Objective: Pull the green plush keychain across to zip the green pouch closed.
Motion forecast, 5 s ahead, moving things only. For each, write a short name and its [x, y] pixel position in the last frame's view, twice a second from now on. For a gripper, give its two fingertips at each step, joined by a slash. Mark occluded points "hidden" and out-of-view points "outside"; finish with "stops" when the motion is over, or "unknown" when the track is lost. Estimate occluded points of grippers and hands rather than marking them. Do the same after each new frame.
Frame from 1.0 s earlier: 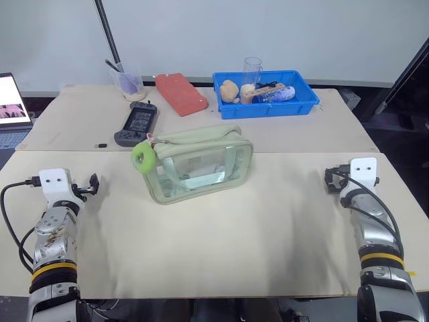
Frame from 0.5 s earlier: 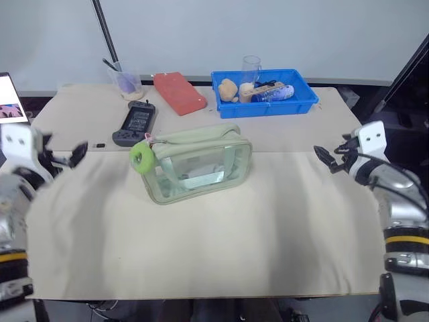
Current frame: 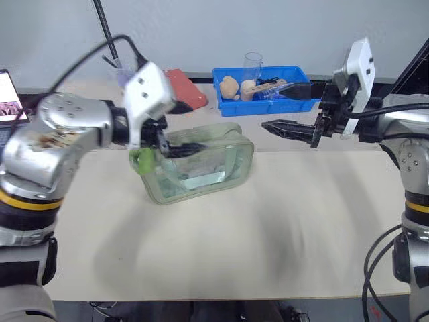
green pouch with clear window: [198, 164] [198, 164] [199, 164] [199, 167] [198, 170] [200, 171] [199, 171] [198, 172] [197, 172] [195, 171] [193, 170]
green plush ring keychain: [143, 158] [144, 155] [143, 153] [141, 151] [139, 150] [145, 148] [143, 148] [139, 157] [149, 153] [161, 146] [174, 140]
left gripper: [207, 146]/[193, 109] [200, 150]/[195, 137] [198, 151]/[194, 133] [197, 155]/[194, 126] [196, 159]/[193, 118] [197, 176]/[194, 135] [183, 156]/[174, 119] [139, 152]/[124, 142] [149, 150]/[142, 144] [164, 141]/[158, 135] [178, 135]/[174, 124]
right gripper: [261, 125]/[279, 91] [253, 146]/[269, 112] [256, 150]/[270, 116] [257, 154]/[270, 120] [259, 159]/[269, 124] [246, 172]/[251, 152] [245, 170]/[248, 164] [243, 168]/[246, 162] [242, 166]/[245, 160] [241, 163]/[244, 158] [239, 161]/[241, 156]

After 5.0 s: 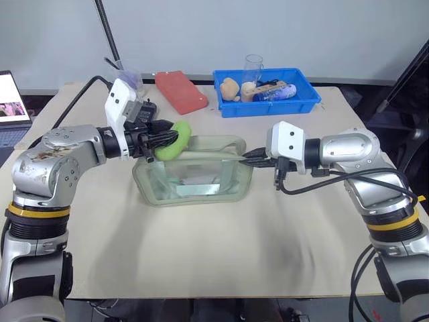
green plush ring keychain: [174, 140] [160, 142] [160, 140] [160, 138] [158, 135] [163, 135] [166, 135] [173, 123] [225, 112] [264, 134] [259, 170]
left gripper: [178, 135]/[174, 124] [152, 133]/[132, 106] [150, 182]/[135, 157] [151, 162]/[145, 158] [149, 160]/[145, 157] [152, 159]/[147, 156] [152, 161]/[147, 158] [152, 162]/[147, 158] [153, 161]/[148, 157] stops
right gripper: [239, 161]/[241, 156] [238, 161]/[241, 156] [237, 161]/[240, 156] [237, 162]/[239, 156] [229, 158]/[229, 119] [168, 132]/[181, 108] [160, 136]/[172, 119] [172, 118]/[178, 109] [226, 107]/[230, 104] [265, 132]/[268, 129] [255, 171]/[257, 167]

